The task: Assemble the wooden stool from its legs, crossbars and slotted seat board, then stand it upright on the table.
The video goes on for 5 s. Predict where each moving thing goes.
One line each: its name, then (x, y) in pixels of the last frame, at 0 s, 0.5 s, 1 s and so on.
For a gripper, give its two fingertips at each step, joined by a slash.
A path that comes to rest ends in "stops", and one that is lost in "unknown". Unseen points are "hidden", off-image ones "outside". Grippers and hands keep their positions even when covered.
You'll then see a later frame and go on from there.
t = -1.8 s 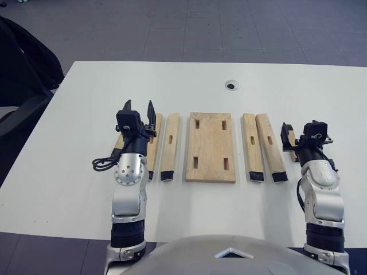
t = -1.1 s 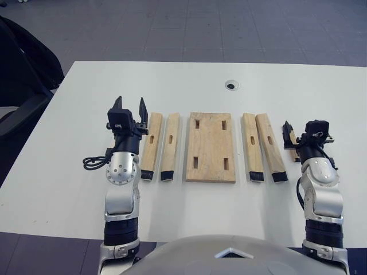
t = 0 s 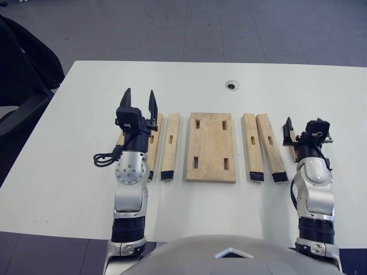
short wooden crossbar with black ends: (292, 143) (292, 143) (297, 116) (250, 91) (212, 88) (207, 95) (200, 98) (170, 97) (139, 96) (139, 124) (141, 124)
left gripper: (129, 88)/(152, 90) (129, 96)/(151, 97) (126, 93)/(146, 92) (167, 80)/(178, 78) (195, 75)/(202, 72) (195, 79)/(200, 76) (187, 82)/(192, 80) (157, 83)/(161, 81) (126, 84)/(131, 81) (132, 113)/(138, 112) (134, 113)/(139, 112)
right gripper: (288, 117)/(319, 118) (286, 145)/(306, 146) (291, 121)/(307, 121) (248, 100)/(259, 94) (212, 99)/(221, 88) (208, 106)/(217, 94) (210, 110)/(219, 97) (222, 114)/(235, 100) (233, 118)/(251, 102) (233, 123)/(252, 108) (233, 124)/(251, 109)

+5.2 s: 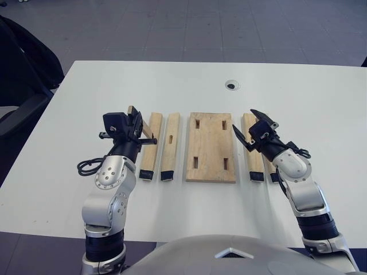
left gripper: (134, 113)/(140, 112) (135, 116)/(140, 115) (134, 117)/(139, 117) (135, 118)/(141, 117) (131, 115)/(137, 114) (124, 115)/(140, 116) (88, 53)/(114, 52) (107, 66)/(128, 62) (88, 53)/(113, 50) (69, 40)/(97, 38) (91, 89)/(118, 91)

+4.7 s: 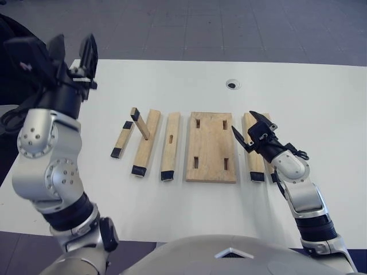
short wooden crossbar with black ends: (140, 124) (140, 124) (139, 124) (130, 110) (159, 79) (204, 56) (208, 59) (210, 64) (222, 69) (234, 74) (234, 78)
slotted wooden leg with black tip: (146, 143) (146, 144) (147, 144) (143, 131) (181, 101) (235, 78) (237, 82) (241, 87) (251, 91) (260, 95) (262, 95)
left gripper: (61, 34)/(91, 34) (111, 126)/(136, 129) (126, 154)/(147, 155) (128, 152)/(145, 151) (159, 130)/(172, 130) (202, 116)/(208, 116) (204, 119)/(209, 119) (204, 125)/(209, 125) (192, 123)/(200, 127) (180, 122)/(190, 128) (173, 125)/(180, 135)
right gripper: (232, 125)/(249, 111) (232, 126)/(250, 112) (232, 127)/(250, 112) (233, 126)/(250, 111) (226, 113)/(235, 111) (217, 97)/(214, 111) (220, 85)/(213, 92) (216, 93)/(213, 96) (226, 98)/(223, 101) (235, 102)/(234, 105) (235, 106)/(236, 106)

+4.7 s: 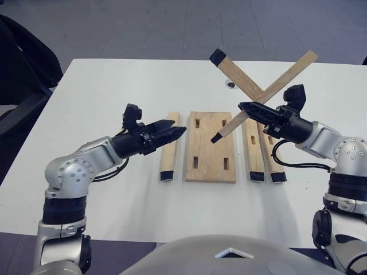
short wooden crossbar with black ends: (239, 76) (231, 79) (224, 81) (211, 83) (203, 93) (196, 101) (197, 101) (199, 99) (201, 97) (203, 97) (204, 97)
slotted wooden leg with black tip: (264, 96) (260, 94) (256, 93) (244, 91) (233, 99) (224, 105) (225, 106) (227, 103) (229, 102) (230, 102) (231, 103)
slotted wooden leg with black tip: (170, 147) (164, 145) (157, 143) stops
slotted wooden seat board: (210, 147) (198, 149) (186, 151) (181, 152) (182, 151) (183, 150) (183, 151) (184, 150) stops
left gripper: (175, 121)/(186, 128) (172, 128)/(176, 139) (168, 134)/(166, 151) (167, 136)/(162, 155) (168, 134)/(163, 154) (169, 133)/(164, 152) (169, 133)/(165, 152) stops
right gripper: (239, 104)/(239, 107) (233, 107)/(235, 105) (227, 110)/(231, 104) (216, 111)/(222, 103) (209, 118)/(216, 109) (204, 124)/(212, 115) (204, 124)/(212, 115) (206, 122)/(212, 113) (208, 120)/(213, 111) (210, 119)/(214, 111) (212, 121)/(218, 112)

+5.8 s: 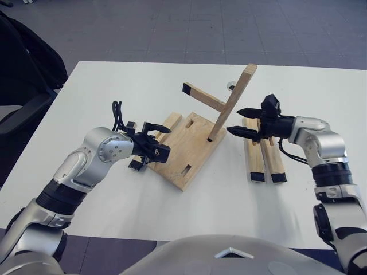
short wooden crossbar with black ends: (205, 97) (205, 97) (205, 97) (205, 97) (207, 99) (209, 101) (210, 99) (211, 95) (212, 91) (206, 84) (196, 76)
slotted wooden leg with black tip: (232, 103) (232, 103) (232, 103) (232, 103) (234, 105) (236, 106) (236, 104) (238, 100) (239, 96) (232, 83) (222, 68)
slotted wooden seat board: (187, 151) (187, 151) (187, 151) (187, 151) (188, 152) (189, 152) (190, 150) (192, 146) (194, 142) (199, 136) (205, 131)
left gripper: (171, 131)/(167, 151) (171, 131)/(167, 151) (171, 131)/(167, 151) (171, 131)/(167, 151) (172, 131)/(168, 151) (173, 131)/(169, 150) (172, 128)/(170, 148) (172, 124)/(172, 145) (171, 120)/(174, 141) (180, 119)/(183, 142) (187, 114)/(191, 137)
right gripper: (227, 128)/(236, 112) (261, 38)/(277, 29) (220, 11)/(235, 7) (231, 0)/(250, 0) (222, 23)/(238, 19) (240, 15)/(255, 12) (253, 27)/(269, 25) (240, 73)/(253, 68) (228, 119)/(237, 110) (222, 125)/(232, 115) (227, 114)/(239, 106)

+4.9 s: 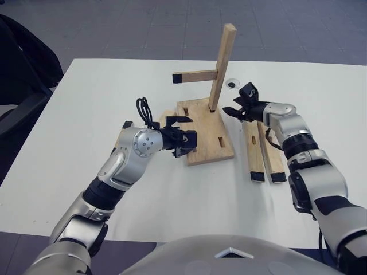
slotted wooden leg with black tip: (271, 148) (271, 148) (271, 148) (278, 139) (289, 89) (252, 26) (180, 45) (172, 60) (168, 70) (169, 74) (157, 75)
left gripper: (193, 120)/(193, 144) (163, 89)/(181, 109) (132, 57)/(168, 75) (121, 60)/(159, 76) (130, 67)/(162, 78) (179, 81)/(192, 81) (195, 82)/(209, 80) (192, 80)/(204, 76) (191, 80)/(201, 76) (194, 87)/(201, 85) (181, 85)/(188, 83)
right gripper: (222, 108)/(233, 100) (247, 135)/(261, 129) (271, 161)/(288, 159) (276, 160)/(294, 159) (284, 117)/(303, 116) (255, 69)/(273, 67) (218, 103)/(228, 90) (216, 117)/(224, 103) (215, 125)/(222, 111) (215, 127)/(221, 112) (219, 130)/(219, 114)

